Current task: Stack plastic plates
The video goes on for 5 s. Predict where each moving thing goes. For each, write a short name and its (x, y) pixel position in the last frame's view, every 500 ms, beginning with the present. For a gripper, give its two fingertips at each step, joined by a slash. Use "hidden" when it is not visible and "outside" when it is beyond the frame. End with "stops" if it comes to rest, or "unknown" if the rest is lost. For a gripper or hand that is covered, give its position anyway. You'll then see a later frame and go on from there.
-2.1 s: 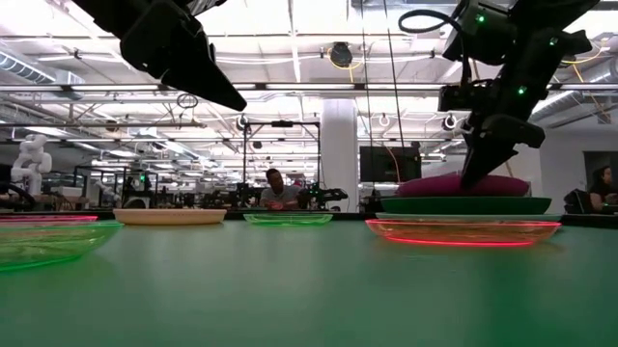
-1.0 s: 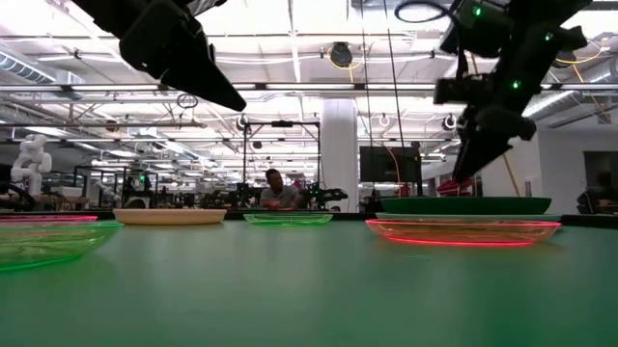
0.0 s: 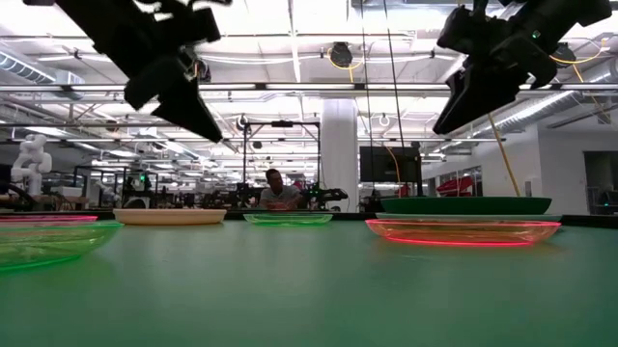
beige plastic plate: (170, 216) (170, 216) (170, 216) (169, 216) (165, 216) (160, 217) (161, 215) (172, 208) (190, 191) (217, 164) (234, 138)
robot's left gripper: (220, 138)/(221, 143) (196, 165)/(194, 170) (171, 197)/(167, 204) (158, 216)/(153, 226) (151, 223)/(149, 227) (149, 225)/(148, 225) (150, 225)/(149, 225) (157, 218)/(156, 219) (175, 199)/(174, 200) (202, 157)/(201, 158) (196, 123)/(195, 122)
robot's right gripper: (439, 133)/(434, 134) (443, 137)/(438, 138) (446, 140)/(441, 140) (446, 140)/(442, 140) (446, 140)/(441, 140) (446, 140)/(441, 140) (446, 140)/(441, 140) (441, 135)/(436, 136) (428, 123)/(424, 124) (406, 100)/(401, 102) (386, 58)/(377, 65)

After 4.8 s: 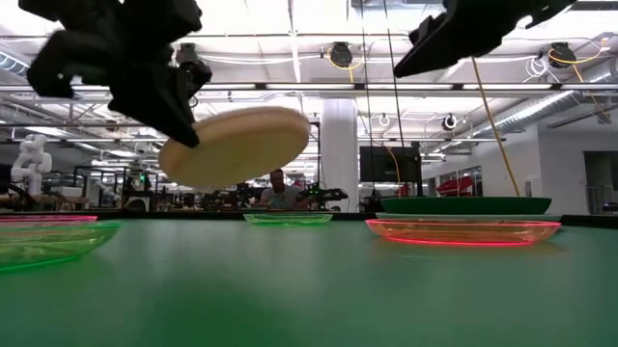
beige plastic plate: (234, 147) (234, 125) (219, 108) (209, 83) (198, 60) (202, 53) (233, 63) (262, 85) (281, 90) (333, 120) (379, 136)
robot's left gripper: (200, 142)/(198, 142) (176, 110)/(174, 109) (137, 87)/(134, 86) (107, 47)/(103, 46) (26, 17)/(19, 15) (34, 4)/(23, 1) (101, 19)/(85, 15) (219, 28)/(187, 18) outside outside (259, 10)/outside
robot's right gripper: (402, 67)/(393, 73) (358, 37)/(347, 48) (355, 43)/(337, 54) (351, 50)/(329, 61) (358, 39)/(322, 60) (361, 49)/(340, 59) (373, 46)/(364, 49) (354, 47)/(352, 47) (357, 67)/(357, 67) (376, 111)/(375, 111) (411, 134)/(411, 134)

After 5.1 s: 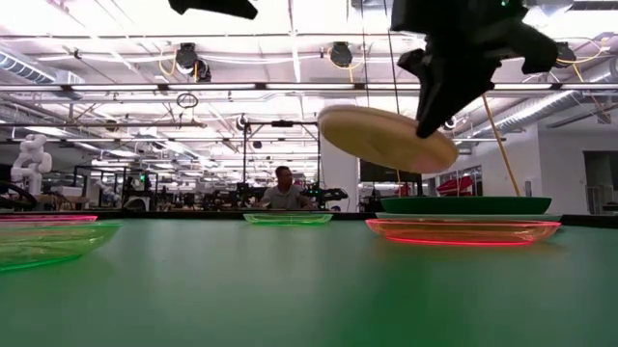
beige plastic plate: (388, 139) (423, 153) (452, 172) (463, 189) (466, 195) hidden hidden hidden hidden hidden hidden
robot's left gripper: (259, 19)/outside (268, 39)/(276, 24) (269, 45)/(277, 31) (269, 45)/(277, 30) (269, 45)/(277, 30) (269, 45)/(277, 30) (269, 45)/(277, 30) (269, 46)/(277, 31) (266, 54)/(273, 42) (264, 54)/(271, 41) (261, 58)/(268, 46)
robot's right gripper: (418, 140)/(417, 140) (452, 155)/(452, 154) (468, 172)/(468, 172) (474, 190)/(474, 190) (476, 197)/(476, 197) (471, 197)/(469, 196) (476, 175)/(476, 173) (466, 176)/(466, 175) (441, 202)/(441, 202) (424, 203)/(424, 203) (422, 209)/(422, 208)

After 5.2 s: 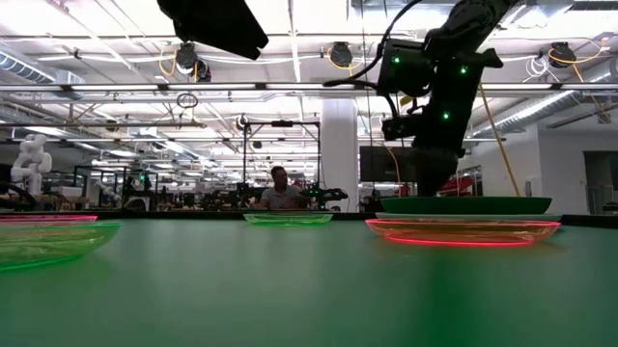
robot's left gripper: (261, 58)/(268, 46) (257, 62)/(263, 52) (255, 64)/(261, 55) (259, 75)/(264, 71) (250, 97)/(256, 93) (179, 105)/(173, 100) (135, 144)/(115, 151) (80, 126)/(25, 124) outside outside outside
robot's right gripper: (422, 205)/(423, 205) (427, 208)/(427, 207) (432, 221)/(433, 220) (430, 171)/(430, 171) (409, 125)/(409, 125) (402, 137)/(402, 137) (392, 116)/(391, 116) (366, 107)/(366, 108) (350, 104)/(349, 106) (345, 117)/(343, 119) (343, 119)/(341, 121)

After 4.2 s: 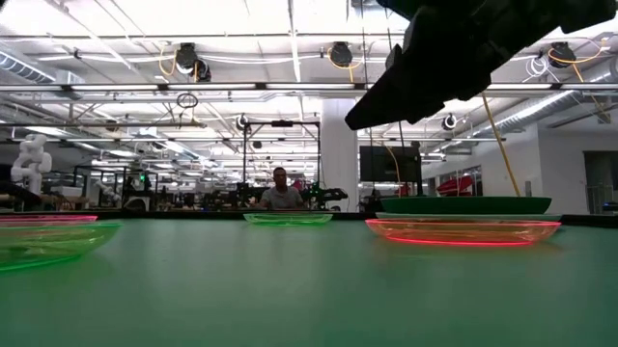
transparent green plastic plate: (29, 244) (29, 244) (29, 244) (32, 244) (45, 247) (62, 235) (80, 216) (113, 183) (183, 133) (254, 114) (281, 119)
robot's left gripper: outside outside outside outside outside outside outside outside (81, 147)/(79, 148) (170, 144)/(169, 145) (218, 132)/(217, 132)
robot's right gripper: (346, 118)/(344, 121) (342, 119)/(341, 121) (342, 119)/(341, 121) (348, 129)/(346, 130) (351, 132)/(349, 134) (351, 133)/(349, 134) (351, 133)/(349, 134) (348, 131)/(346, 132) (346, 90)/(344, 91) (397, 79)/(394, 79) (431, 58)/(413, 63)

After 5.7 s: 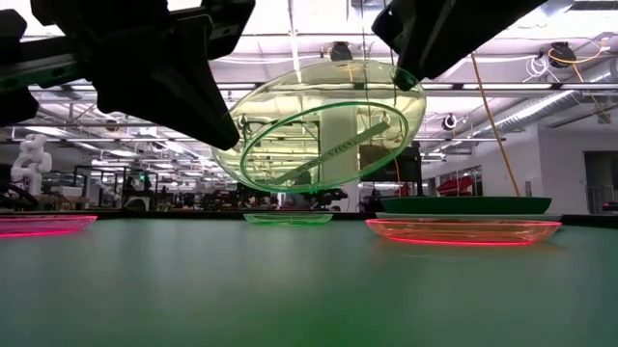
transparent green plastic plate: (319, 126) (326, 125) (336, 119) (346, 107) (345, 93) (345, 92) (352, 101) (371, 116) (386, 128) (390, 124) (402, 108)
robot's left gripper: (234, 145)/(233, 145) (240, 146)/(239, 147) (257, 124)/(256, 124) (267, 107)/(266, 107) (270, 102)/(270, 102) (271, 106)/(270, 106) (270, 106)/(270, 107) (288, 99)/(278, 109) (315, 39)/(300, 52) (304, 10)/outside outside
robot's right gripper: (418, 74)/(398, 86) (420, 76)/(417, 78) (436, 88)/(436, 88) (443, 90)/(442, 90) (467, 23)/(448, 37) (437, 31)/(409, 48) (435, 67)/(417, 77) (435, 70)/(435, 70) (449, 85)/(449, 85) (444, 68)/(444, 68) (448, 80)/(448, 80)

